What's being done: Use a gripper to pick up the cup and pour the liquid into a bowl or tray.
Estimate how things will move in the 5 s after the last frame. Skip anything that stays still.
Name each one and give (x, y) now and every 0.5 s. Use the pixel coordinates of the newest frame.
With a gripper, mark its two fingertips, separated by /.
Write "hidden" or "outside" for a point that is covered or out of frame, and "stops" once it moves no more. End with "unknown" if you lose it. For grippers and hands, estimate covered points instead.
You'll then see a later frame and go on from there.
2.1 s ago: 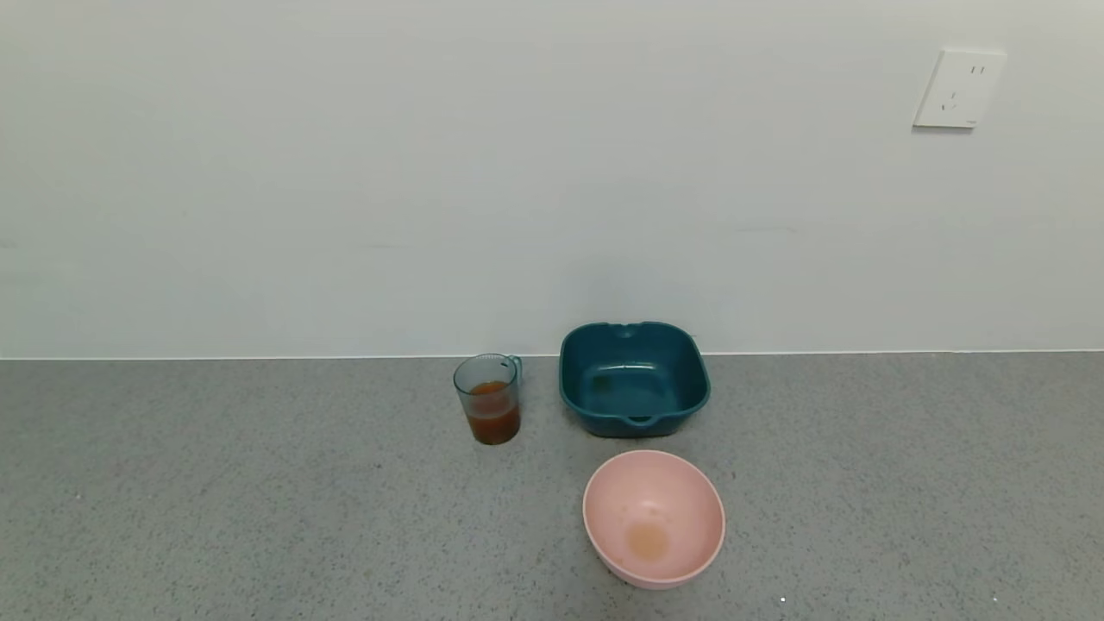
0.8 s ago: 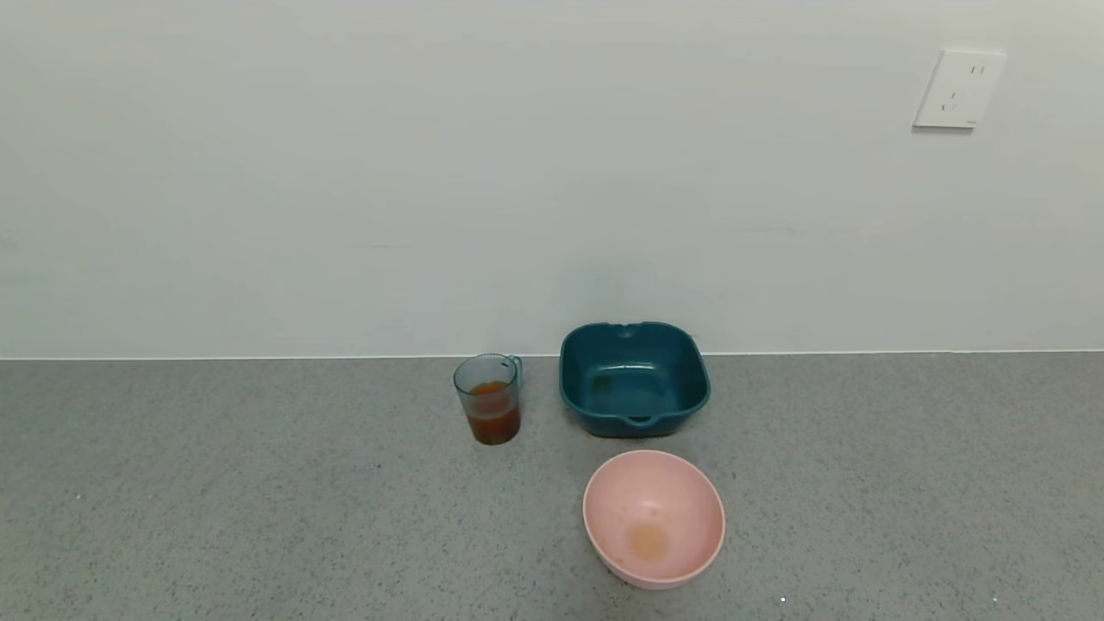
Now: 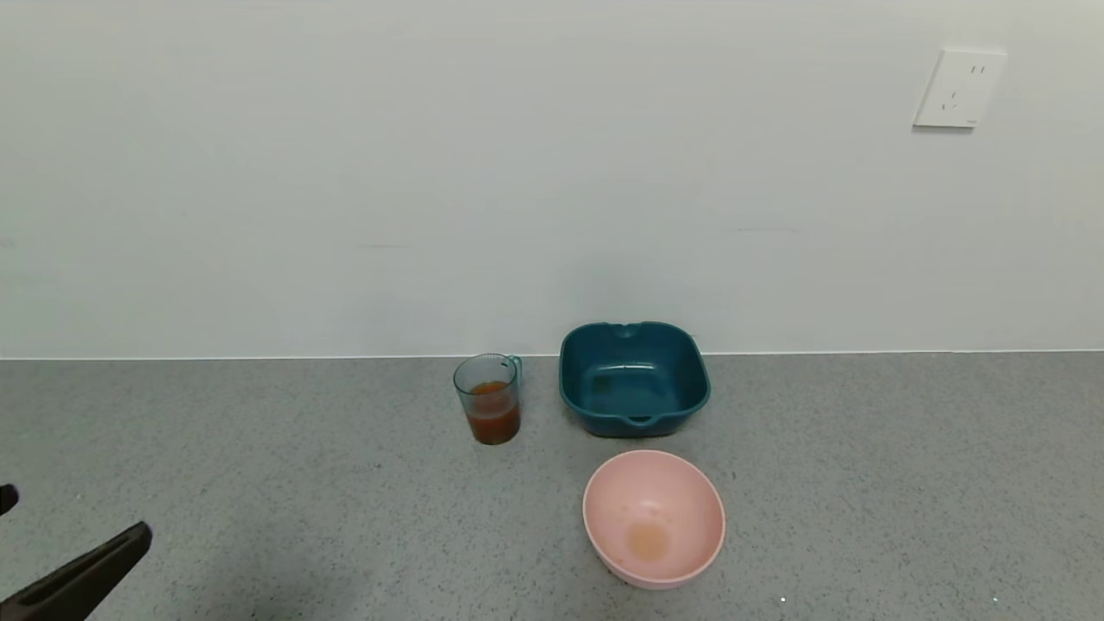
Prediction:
robot's left gripper: (14, 483)/(148, 512) (211, 444)/(309, 482) (326, 446)/(406, 483) (387, 447)/(458, 477) (424, 432)/(490, 456) (440, 432)/(505, 447) (451, 411)/(514, 423) (456, 411)/(518, 421) (458, 410)/(519, 419) stops

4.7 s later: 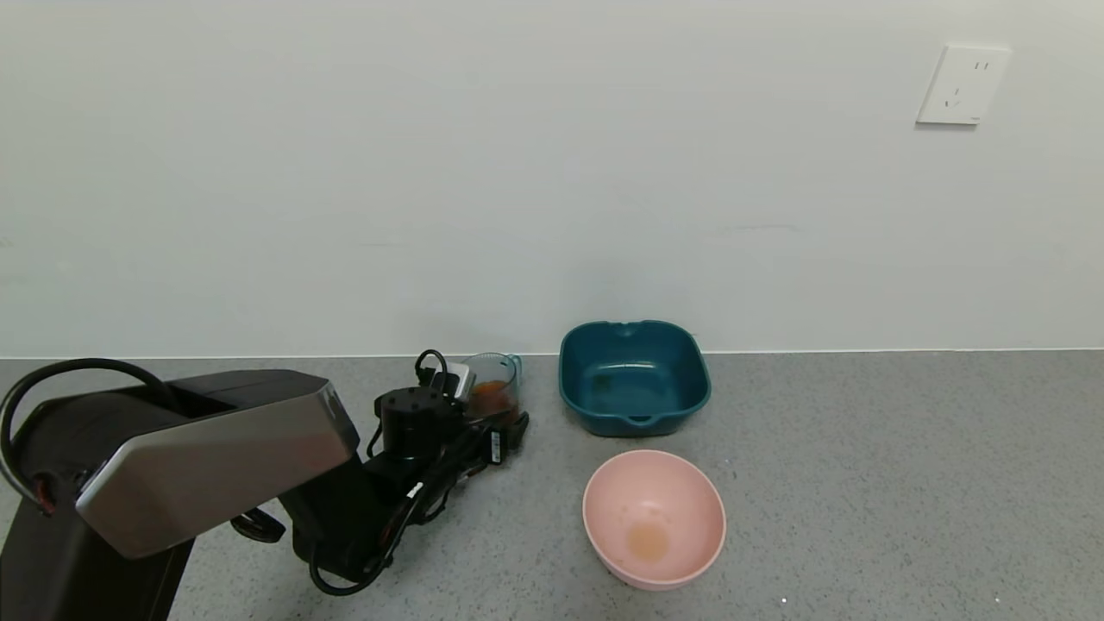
translucent blue cup: (490, 398) (490, 398) (490, 398) (490, 397) (490, 397) (490, 394) (491, 378) (493, 362) (507, 346) (537, 344) (558, 349)
robot's left gripper: (460, 406)/(521, 414) (462, 402)/(522, 409) (462, 400)/(522, 407) (470, 400)/(515, 405) (470, 400)/(514, 405) (468, 397)/(513, 402) (462, 385)/(508, 389) (460, 370)/(508, 374) (483, 353)/(534, 360) (510, 350)/(563, 364) (524, 351)/(576, 373)

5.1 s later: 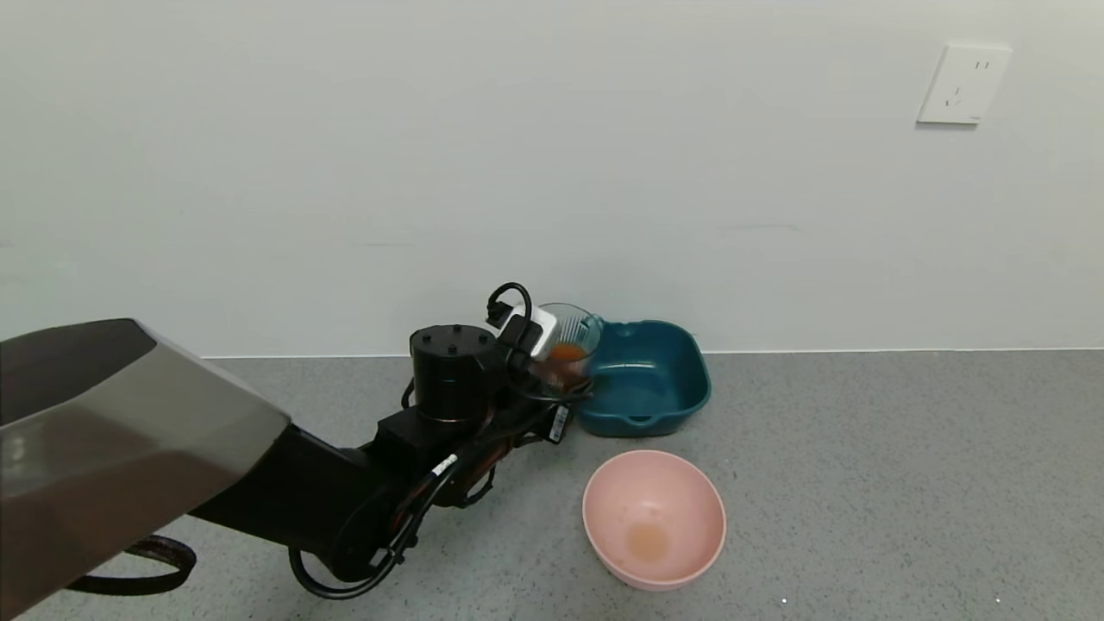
translucent blue cup: (562, 350) (578, 356) (587, 363) (593, 372) (600, 379) (602, 385) (599, 392) (597, 397) stops
robot's left gripper: (528, 353)/(580, 377) (540, 351)/(590, 385) (549, 358)/(595, 398) (552, 363)/(596, 406) (560, 365)/(603, 411) (560, 368)/(599, 417) (560, 373)/(595, 424) (563, 374)/(594, 427) (565, 374)/(589, 430) stops

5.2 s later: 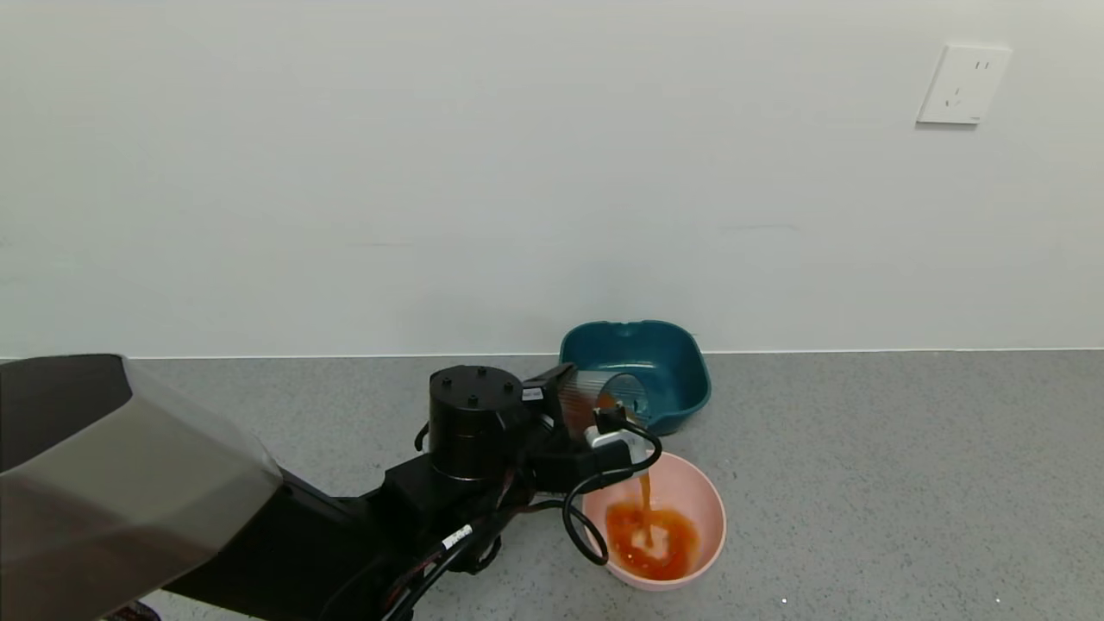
robot's left gripper: (567, 371)/(582, 428) (565, 373)/(576, 431) (566, 371)/(573, 429) (566, 366)/(570, 423) (568, 362)/(569, 419) (579, 356)/(574, 413) (586, 352)/(575, 408) (592, 351)/(578, 406) (592, 353)/(577, 408) (591, 355)/(577, 410) (576, 361)/(577, 420)

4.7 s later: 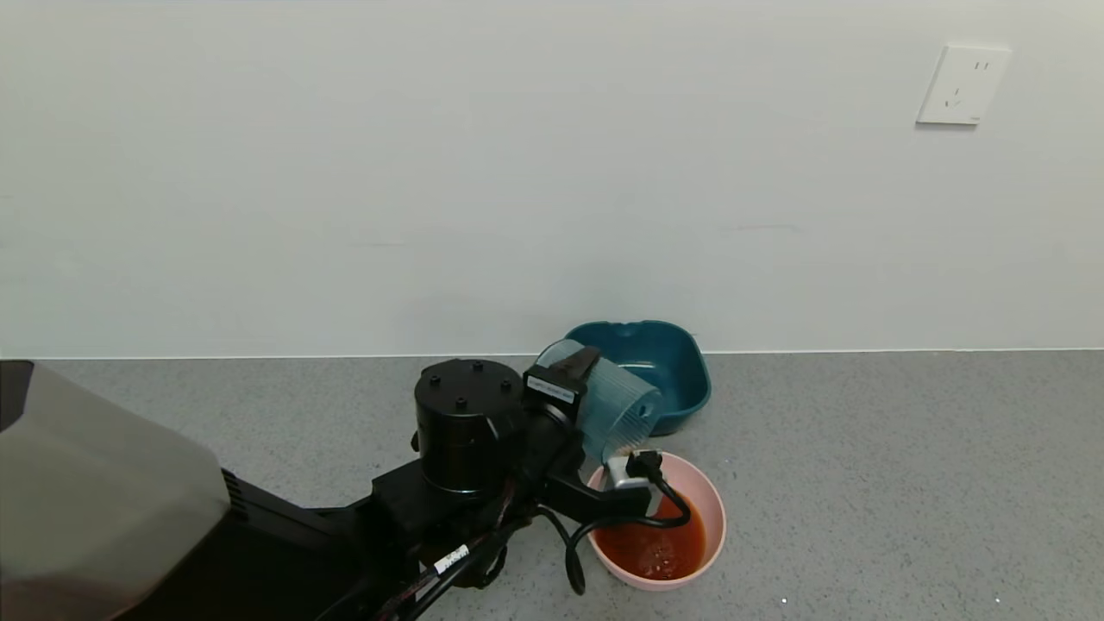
translucent blue cup: (597, 398) (587, 409) (562, 431) (519, 404) (480, 379) (469, 372) (458, 366) (470, 365) (481, 370) stops
robot's left gripper: (586, 356)/(576, 412) (567, 371)/(574, 431) (530, 398)/(551, 461) (482, 370)/(517, 428) (445, 374)/(487, 420) (434, 392)/(479, 425) (432, 372)/(476, 394) (456, 372)/(497, 385) (464, 372)/(503, 384) stops

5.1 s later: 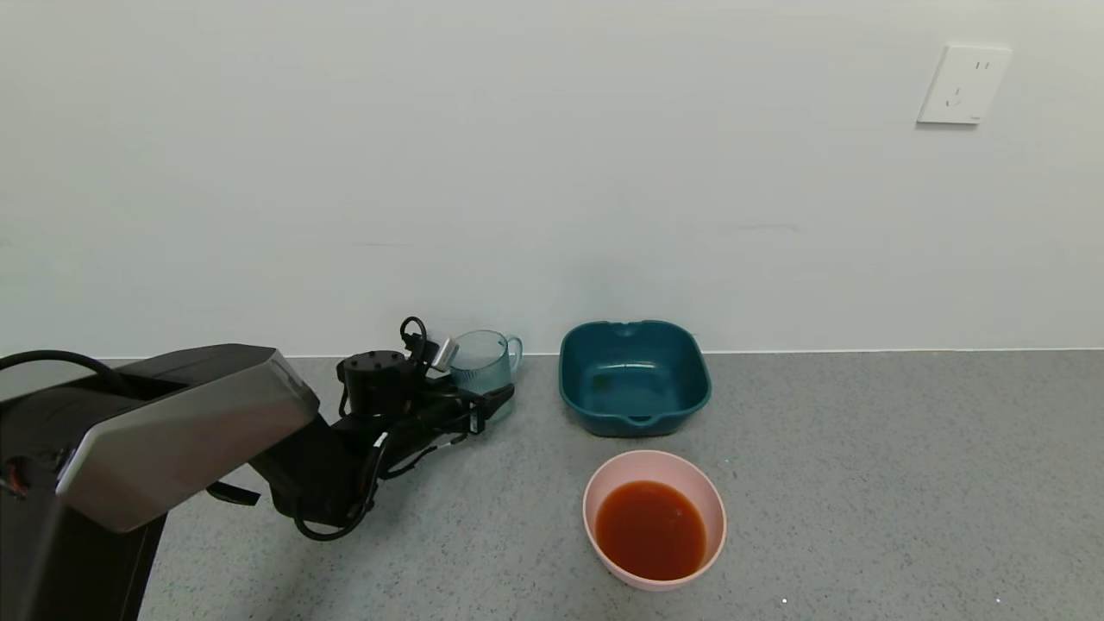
robot's left gripper: (468, 374)/(506, 386) (469, 381)/(507, 393) (471, 387)/(509, 399) (467, 385)/(513, 400) (459, 386)/(510, 402) (442, 355)/(498, 370) (404, 295)/(474, 310) (287, 253)/(386, 265) (69, 268)/(209, 279) outside outside

